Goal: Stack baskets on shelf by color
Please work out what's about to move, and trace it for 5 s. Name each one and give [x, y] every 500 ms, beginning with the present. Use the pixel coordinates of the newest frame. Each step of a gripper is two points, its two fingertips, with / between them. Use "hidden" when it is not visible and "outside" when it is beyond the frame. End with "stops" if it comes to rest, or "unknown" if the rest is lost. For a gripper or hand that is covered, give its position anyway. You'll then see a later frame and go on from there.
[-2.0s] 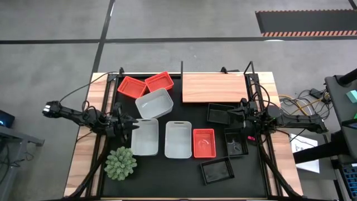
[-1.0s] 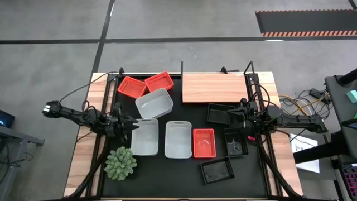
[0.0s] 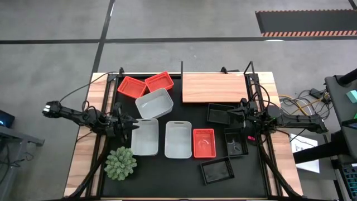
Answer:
left gripper: [138, 121]/[139, 127] [138, 121]/[139, 127] [138, 121]/[139, 127] [138, 121]/[139, 127] [138, 121]/[139, 127] [138, 120]/[138, 126] [137, 119]/[138, 125] [136, 121]/[137, 127] [131, 119]/[132, 126] [125, 114]/[125, 121] [123, 113]/[122, 121]
right gripper: [228, 111]/[228, 112] [228, 111]/[228, 112] [228, 111]/[228, 112] [228, 111]/[228, 112] [228, 111]/[228, 112] [228, 111]/[228, 112] [229, 107]/[229, 109] [230, 103]/[230, 105] [230, 103]/[230, 104] [230, 103]/[230, 104] [227, 105]/[227, 107]

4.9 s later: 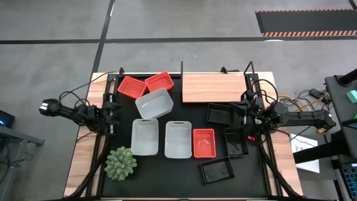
red plastic basket: [204, 143] [204, 143] [204, 143] [204, 143] [204, 143] [204, 143] [204, 143] [204, 143] [204, 143] [211, 143] [210, 126]
left gripper: [122, 113]/[122, 121] [124, 113]/[123, 121] [122, 114]/[121, 121] [119, 114]/[117, 122] [117, 115]/[116, 122] [115, 115]/[114, 122] stops
right gripper: [229, 102]/[229, 104] [217, 117]/[217, 120] [206, 134]/[206, 137] [208, 135]/[210, 141] [204, 137]/[206, 144] [199, 140]/[201, 146] [197, 142]/[200, 148] [197, 143]/[200, 149] [199, 145]/[200, 147] [205, 146]/[206, 148] [205, 129]/[205, 131]

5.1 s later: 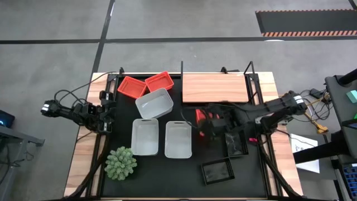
red plastic basket: [209, 121] [204, 92] [195, 88] [194, 88] [193, 87] stops
left gripper: [114, 115]/[113, 122] [114, 115]/[113, 122] [114, 115]/[113, 122] [114, 115]/[113, 122] [114, 115]/[113, 122] [114, 115]/[113, 122] [114, 115]/[113, 122] [114, 116]/[113, 123] [115, 117]/[114, 125] [116, 118]/[114, 127] [156, 127]/[154, 134]
right gripper: [204, 125]/[205, 127] [199, 95]/[199, 97] [190, 91]/[190, 93] [190, 90]/[190, 92] [197, 85]/[196, 89] [203, 80]/[201, 86] [198, 86]/[196, 92] [197, 95]/[196, 102] [200, 106]/[200, 113] [203, 117]/[205, 124] [213, 125]/[216, 130]

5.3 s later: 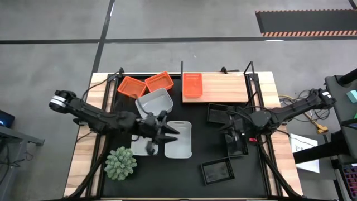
light grey plastic basket: [178, 140] [178, 140] [178, 140] [178, 140] [178, 140] [183, 139] [202, 123] [215, 86] [220, 81] [218, 79] [216, 80]
left gripper: [180, 133]/[178, 139] [177, 141]/[174, 149] [174, 144]/[172, 153] [173, 145]/[171, 154] [173, 147]/[171, 154] [176, 148]/[175, 151] [194, 135]/[193, 137] [209, 101]/[209, 103] [215, 94]/[216, 96] stops
right gripper: [219, 129]/[222, 134] [222, 128]/[225, 134] [224, 128]/[226, 133] [224, 128]/[226, 133] [224, 128]/[226, 133] [224, 128]/[227, 133] [228, 128]/[231, 133] [239, 130]/[242, 135] [242, 130]/[246, 135] stops

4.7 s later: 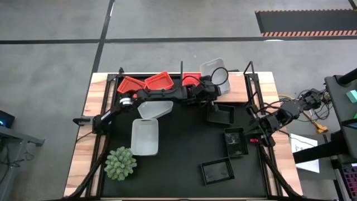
left gripper: [213, 91]/[214, 93] [214, 93]/[214, 95] [213, 92]/[213, 95] [212, 90]/[213, 97] [213, 90]/[214, 99] [208, 95]/[209, 103] [199, 102]/[200, 110] [190, 110]/[190, 116] [183, 111]/[184, 118] [179, 111]/[180, 118] [177, 111]/[178, 118]
right gripper: [244, 129]/[247, 135] [244, 129]/[248, 135] [245, 129]/[248, 135] [245, 129]/[248, 135] [245, 128]/[248, 134] [238, 120]/[241, 127] [227, 109]/[229, 115] [216, 97]/[217, 103] [211, 83]/[211, 88] [213, 73]/[211, 77] [213, 69]/[211, 72]

